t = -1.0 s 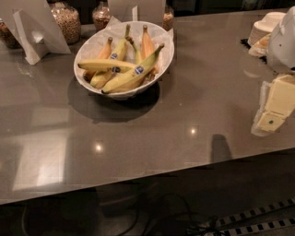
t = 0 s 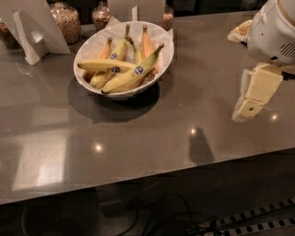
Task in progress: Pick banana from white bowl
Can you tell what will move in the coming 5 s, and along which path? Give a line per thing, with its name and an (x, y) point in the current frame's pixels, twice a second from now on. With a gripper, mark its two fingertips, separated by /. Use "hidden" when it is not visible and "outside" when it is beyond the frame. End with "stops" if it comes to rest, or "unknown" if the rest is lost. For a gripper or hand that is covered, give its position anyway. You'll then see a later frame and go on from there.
robot gripper with cream fingers: (238, 119)/(229, 37) (218, 101)/(203, 22) (195, 87)/(174, 12) (175, 79)/(149, 6) (165, 78)/(137, 6) (154, 76)/(125, 11) (140, 73)/(113, 24) (132, 72)/(117, 49) (132, 75)/(122, 61) (134, 80)/(123, 64) (137, 83)/(124, 66)

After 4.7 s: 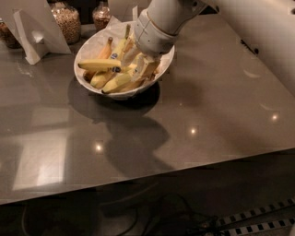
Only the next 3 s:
yellow banana with blue sticker: (135, 73) (135, 73) (135, 73) (135, 73) (133, 72) (131, 70) (130, 66)
robot gripper with cream fingers: (135, 80)/(124, 65) (138, 85)/(124, 67) (139, 86)/(125, 68) (139, 86)/(124, 69) (137, 84)/(124, 69) (136, 80)/(124, 67) (136, 75)/(124, 62)

